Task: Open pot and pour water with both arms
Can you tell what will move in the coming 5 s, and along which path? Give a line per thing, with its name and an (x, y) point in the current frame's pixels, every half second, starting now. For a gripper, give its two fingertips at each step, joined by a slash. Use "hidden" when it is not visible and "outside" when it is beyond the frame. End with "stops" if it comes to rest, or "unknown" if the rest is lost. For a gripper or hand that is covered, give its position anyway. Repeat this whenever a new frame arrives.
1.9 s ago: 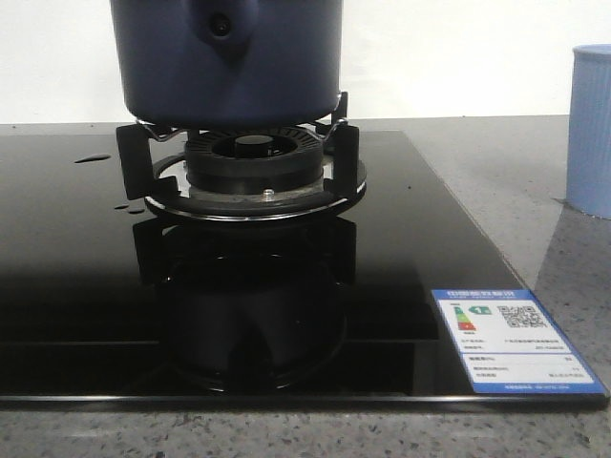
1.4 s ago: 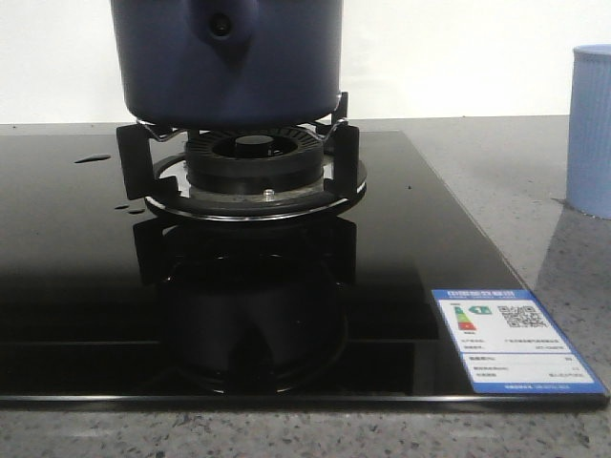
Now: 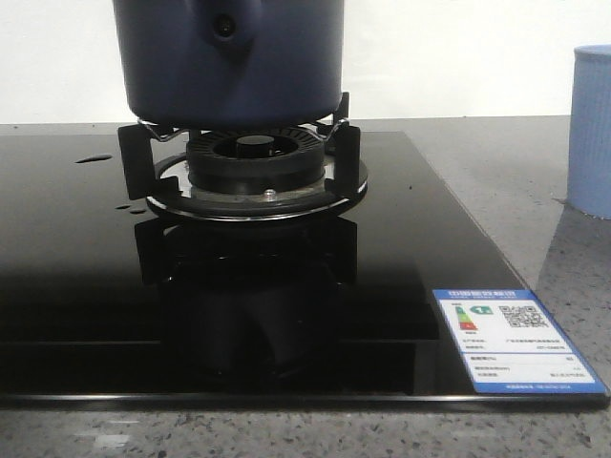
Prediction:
light blue ribbed cup: (598, 133) (598, 133) (600, 131) (601, 129) (603, 128) (589, 82) hidden hidden hidden hidden hidden
right gripper: outside outside outside outside (592, 120)/(609, 111) (576, 65)/(609, 58) outside outside outside outside outside

